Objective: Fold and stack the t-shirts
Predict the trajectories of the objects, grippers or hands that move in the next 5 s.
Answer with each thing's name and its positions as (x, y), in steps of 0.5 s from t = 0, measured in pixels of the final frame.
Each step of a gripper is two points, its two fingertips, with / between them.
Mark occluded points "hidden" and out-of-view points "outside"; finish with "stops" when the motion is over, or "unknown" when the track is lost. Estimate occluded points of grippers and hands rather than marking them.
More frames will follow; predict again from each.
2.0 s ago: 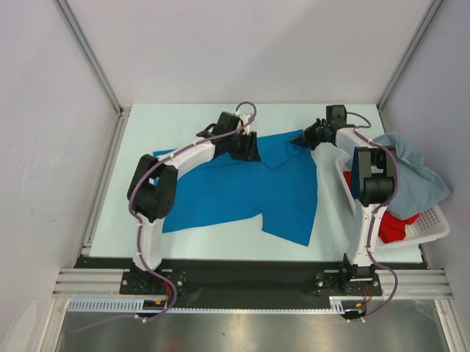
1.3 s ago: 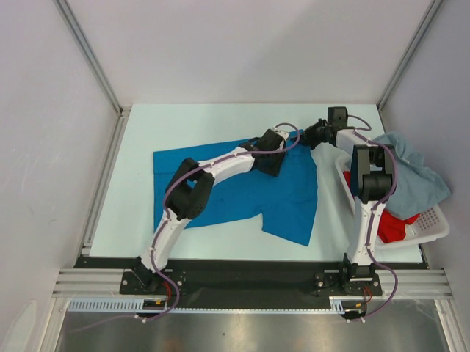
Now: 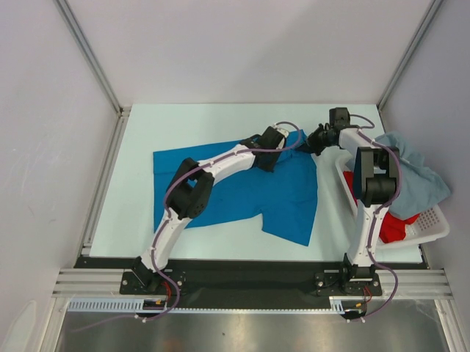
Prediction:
robot's left gripper: (268, 167)/(268, 167) (266, 168)/(266, 168) (263, 171)/(263, 171) (261, 173)/(261, 173) (258, 174)/(261, 176) (256, 167)/(263, 168) (264, 173)/(269, 172) (266, 174)/(270, 174) (258, 177)/(265, 178) (221, 145)/(228, 144) (188, 158)/(193, 155)
robot's right gripper: (296, 149)/(296, 149) (303, 161)/(303, 161) (305, 170)/(305, 170) (304, 173)/(304, 173) (305, 176)/(305, 176) (302, 175)/(308, 178) (301, 170)/(302, 170) (299, 172)/(300, 173) (302, 133)/(308, 136) (299, 133)/(305, 136) (299, 132)/(302, 134)

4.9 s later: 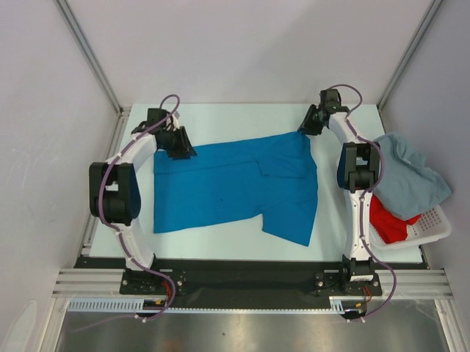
robot's left gripper: (190, 157)/(196, 155) (175, 161)/(180, 158) (170, 159)/(178, 154) (167, 183)/(177, 177) (166, 211)/(177, 204) (163, 224)/(170, 217) (161, 235)/(167, 228) (162, 234)/(166, 229) (166, 229)/(166, 229) (166, 223)/(166, 223) (167, 222)/(167, 222)
robot's right gripper: (299, 131)/(303, 133) (303, 131)/(303, 131) (303, 123)/(304, 123) (311, 113)/(323, 119) (296, 179)/(307, 181) (312, 212)/(317, 214) (316, 211)/(320, 214) (317, 216)/(321, 219) (314, 216)/(323, 221) (317, 218)/(322, 221) (319, 209)/(326, 213)

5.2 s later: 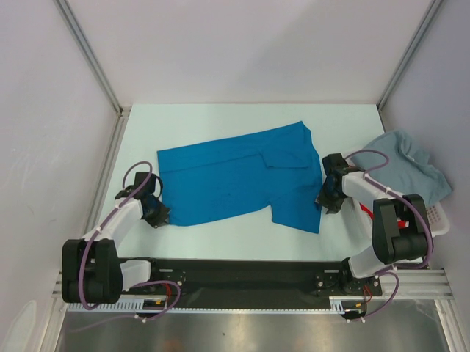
blue t-shirt: (248, 178) (248, 178) (249, 181) (252, 179) (252, 170) (247, 164) stops
robot's left gripper: (167, 222)/(167, 222) (167, 221)/(167, 221) (166, 221)/(166, 221) (165, 220)/(165, 220) (160, 195)/(160, 195) (159, 184)/(159, 184) (159, 179)/(159, 179) (161, 177)/(161, 177) (161, 178)/(161, 178) stops
robot's right gripper: (319, 208)/(326, 212) (317, 210)/(321, 212) (322, 213)/(322, 213) (325, 207)/(325, 207) (326, 182)/(326, 182) (317, 156)/(317, 156) (314, 148)/(314, 148) (311, 146)/(311, 146) (311, 147)/(311, 147) (311, 150)/(311, 150) (311, 149)/(314, 150)

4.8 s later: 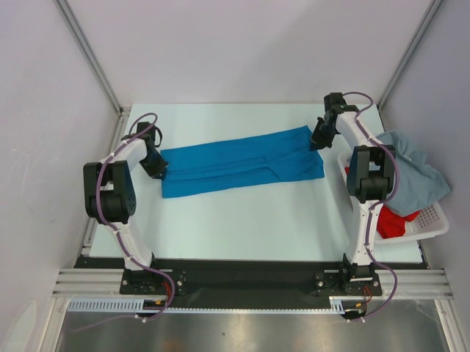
robot's left gripper: (162, 178)/(163, 178) (148, 168)/(162, 160) (182, 183)/(185, 181) (184, 188)/(187, 186) (182, 191)/(183, 190) (181, 190)/(181, 190) (178, 178)/(179, 177) (182, 185)/(183, 184) (181, 187)/(182, 186) (180, 188)/(182, 187) (173, 185)/(179, 182)
robot's right gripper: (312, 150)/(312, 150) (312, 140)/(323, 145) (263, 172)/(263, 172) (260, 171)/(260, 171) (260, 172)/(260, 172) (261, 158)/(261, 158) (263, 155)/(263, 155) (265, 166)/(265, 166) (265, 160)/(266, 160) (273, 167)/(280, 168) (310, 170)/(318, 175)

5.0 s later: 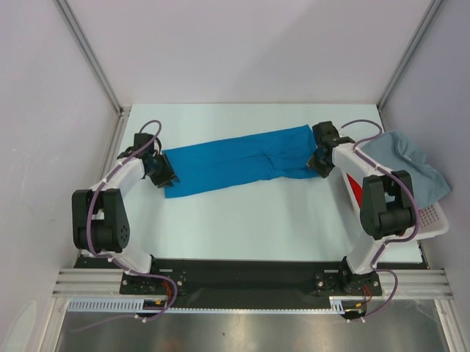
robot's left gripper: (173, 184)/(178, 181) (172, 184)/(177, 180) (172, 184)/(177, 181) (171, 185)/(180, 180) (172, 174)/(181, 170) (168, 166)/(178, 162) (162, 164)/(173, 160) (157, 165)/(168, 161) stops
robot's right gripper: (311, 170)/(318, 175) (315, 172)/(322, 177) (319, 168)/(320, 169) (319, 138)/(321, 139) (305, 126)/(321, 132) (216, 166)/(228, 173) (193, 194)/(203, 204) (187, 200)/(194, 209) (188, 197)/(191, 203) (191, 201)/(191, 201) (218, 223)/(218, 223)

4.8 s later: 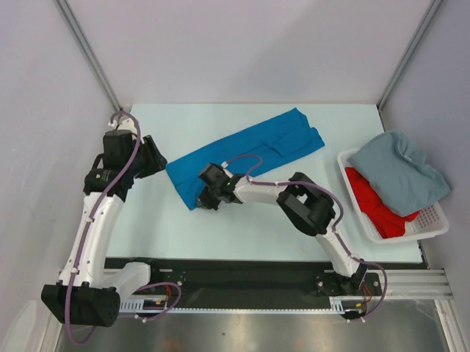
blue t-shirt: (246, 157) (251, 169) (257, 181) (261, 190) (261, 190) (261, 189) (264, 181) (267, 175) stops
robot's left gripper: (153, 165)/(165, 160) (169, 182)/(181, 178) (199, 197)/(211, 196) (217, 175)/(228, 173) (218, 178)/(227, 177) (217, 179)/(227, 178) (218, 182)/(227, 181) (217, 184)/(228, 182) (216, 216)/(226, 213) (217, 230)/(226, 228) (224, 232)/(230, 231)
robot's right gripper: (198, 206)/(198, 206) (252, 252)/(252, 252) (274, 235)/(287, 237) (291, 148)/(304, 153) (303, 137)/(313, 142) (306, 136)/(312, 139) (303, 123)/(303, 123) (297, 113)/(307, 117) (304, 131)/(319, 135) (287, 230)/(295, 233) (290, 241)/(298, 246)

